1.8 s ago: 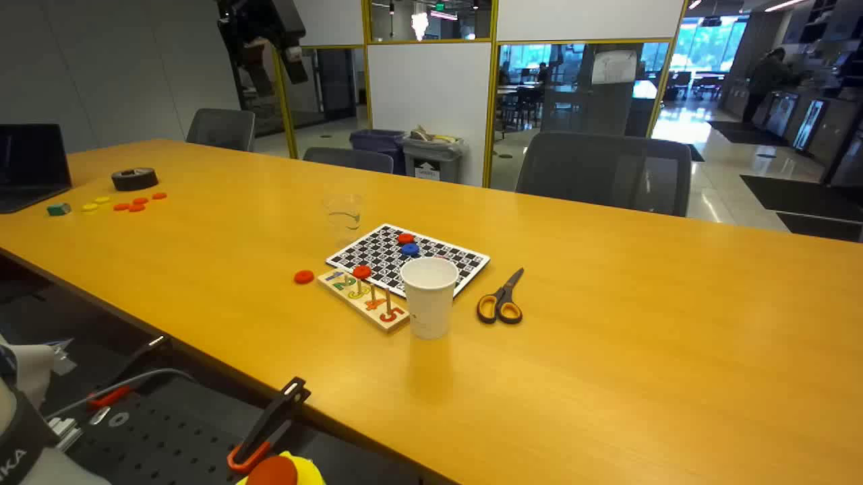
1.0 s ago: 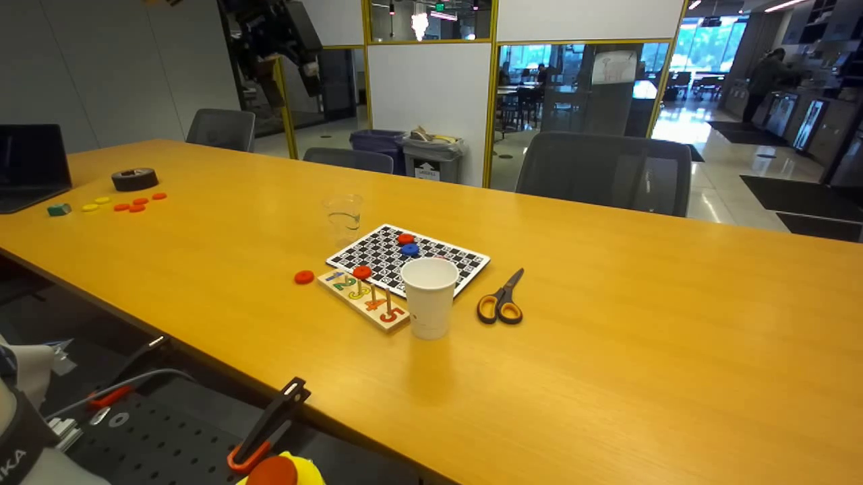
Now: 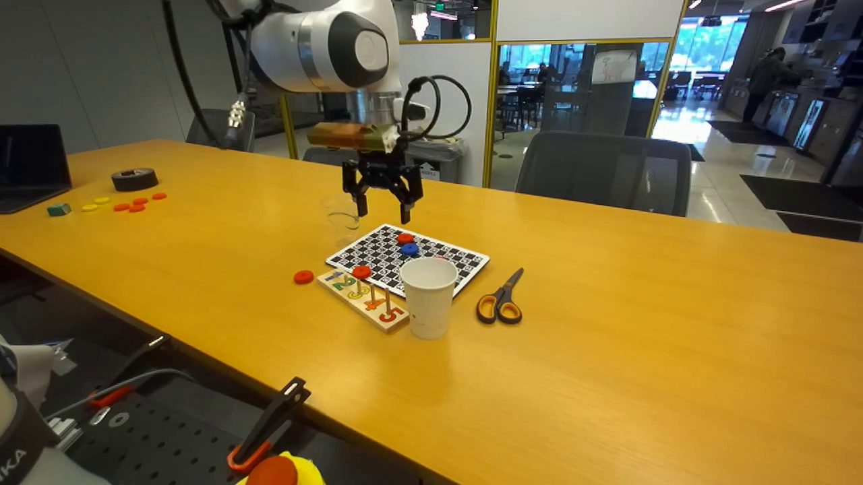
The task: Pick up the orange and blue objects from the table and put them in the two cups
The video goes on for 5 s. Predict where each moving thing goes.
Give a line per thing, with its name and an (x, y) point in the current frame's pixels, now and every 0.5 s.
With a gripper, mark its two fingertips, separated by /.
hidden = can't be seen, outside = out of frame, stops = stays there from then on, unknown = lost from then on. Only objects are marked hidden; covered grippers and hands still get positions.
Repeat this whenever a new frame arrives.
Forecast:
orange disc: hidden hidden hidden hidden hidden hidden hidden hidden (427, 230) (404, 211) (378, 199)
gripper: (405, 222)/(366, 216) (430, 239)/(392, 231) (445, 252)/(411, 240) (451, 262)/(420, 248) (454, 267)/(424, 252) (454, 270)/(426, 255) (449, 268)/(436, 261) (447, 264)/(435, 257) (438, 236)/(426, 229) (412, 215)/(401, 208) (387, 204)/(376, 198)

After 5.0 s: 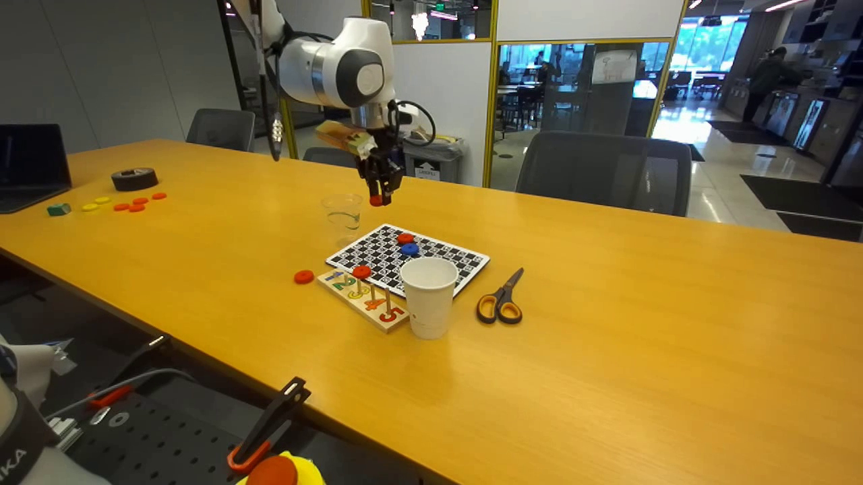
orange disc: (378, 199) (366, 213) (354, 226) (344, 236) stops
gripper: (387, 204)/(376, 198) (373, 197)/(362, 192) (360, 202)/(348, 197) (361, 202)/(338, 193) (379, 189)/(353, 180) (409, 201)/(383, 194) (419, 228)/(386, 223) (431, 232)/(396, 229) (427, 236)/(391, 233) (425, 237)/(389, 234) (422, 241)/(389, 238)

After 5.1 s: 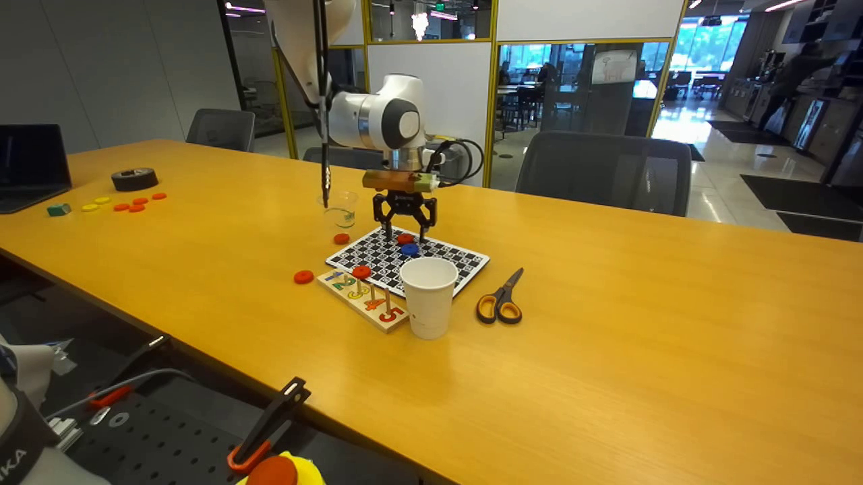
orange disc: (406, 238) (407, 238) (393, 205) (366, 188) (345, 193) (339, 206) (339, 223) (340, 232) stops
gripper: (421, 241)/(391, 238) (417, 239)/(401, 238) (408, 205)/(393, 205) (375, 185)/(361, 186) (352, 191)/(337, 192) (351, 199)/(333, 198) (368, 194)/(335, 192) (408, 199)/(380, 194) (420, 235)/(395, 225) (421, 258)/(399, 243) (419, 258)/(398, 242)

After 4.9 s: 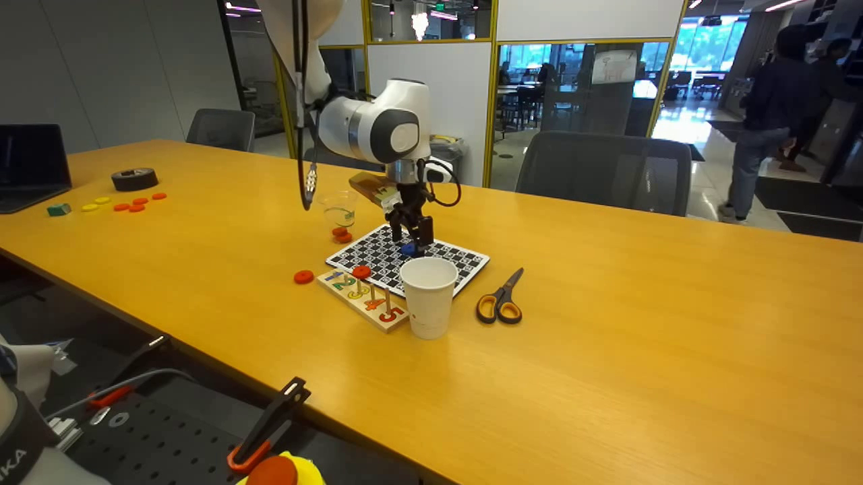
blue disc: (410, 249) (414, 246) (418, 242) (422, 225) (418, 231) (415, 251) hidden hidden hidden hidden hidden
gripper: (419, 258)/(398, 242) (418, 255)/(406, 247) (430, 244)/(419, 238) (440, 220)/(428, 215) (428, 234)/(416, 229) (425, 259)/(414, 253) (429, 266)/(419, 259) (436, 255)/(414, 241) (414, 241)/(382, 232) (409, 258)/(371, 246) (410, 277)/(371, 266)

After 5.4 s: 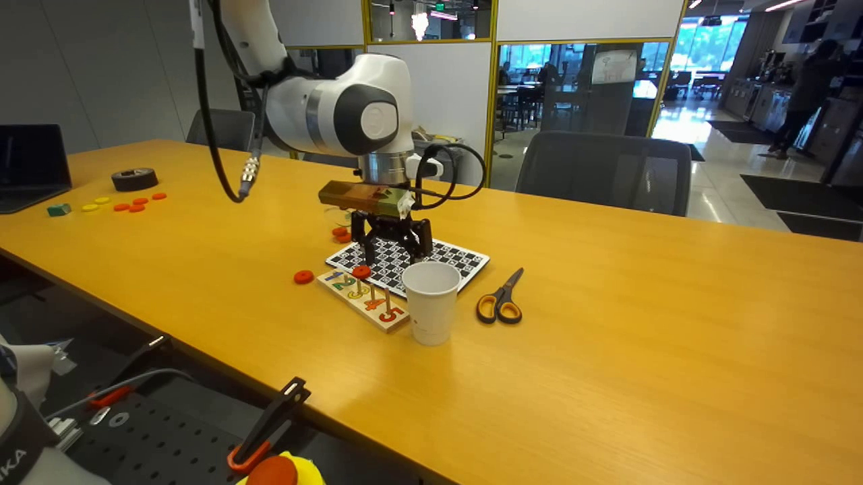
orange disc: hidden hidden hidden hidden hidden hidden (409, 260) (380, 217) (363, 191) (341, 195) (345, 229)
gripper: (413, 274)/(372, 265) (428, 274)/(385, 268) (436, 287)/(394, 279) (438, 290)/(396, 283) (436, 292)/(398, 284) (426, 290)/(408, 286) (420, 262)/(404, 258) (385, 212)/(372, 209) (372, 190)/(359, 188) (350, 191)/(337, 189) (353, 193)/(330, 188)

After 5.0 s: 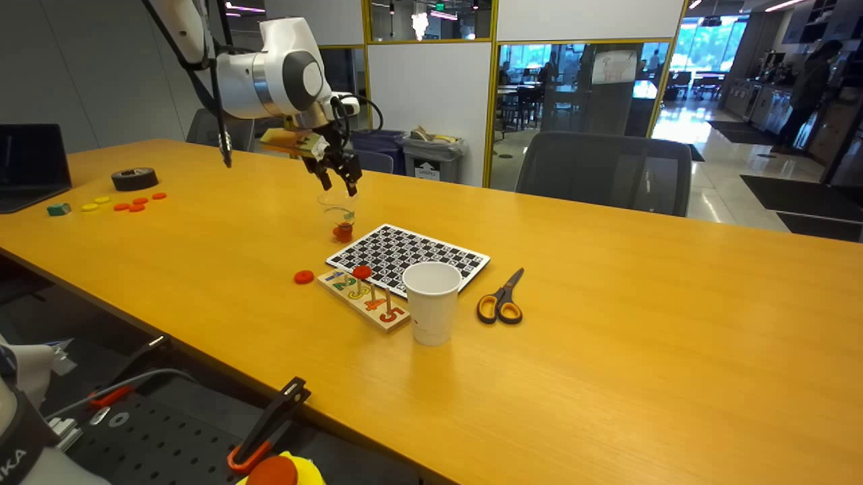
orange disc: (361, 272) (361, 272) (361, 272) (361, 272) (361, 272) (361, 272) (361, 272) (363, 264) (367, 228) (357, 193) (348, 186)
gripper: (353, 193)/(330, 188) (371, 195)/(342, 190) (387, 224)/(357, 220) (379, 261)/(351, 252) (377, 275)/(351, 259) (375, 277)/(348, 260) (372, 279)/(348, 264) (370, 276)/(358, 268) (378, 228)/(365, 223) (364, 192)/(351, 188) (352, 191)/(339, 187)

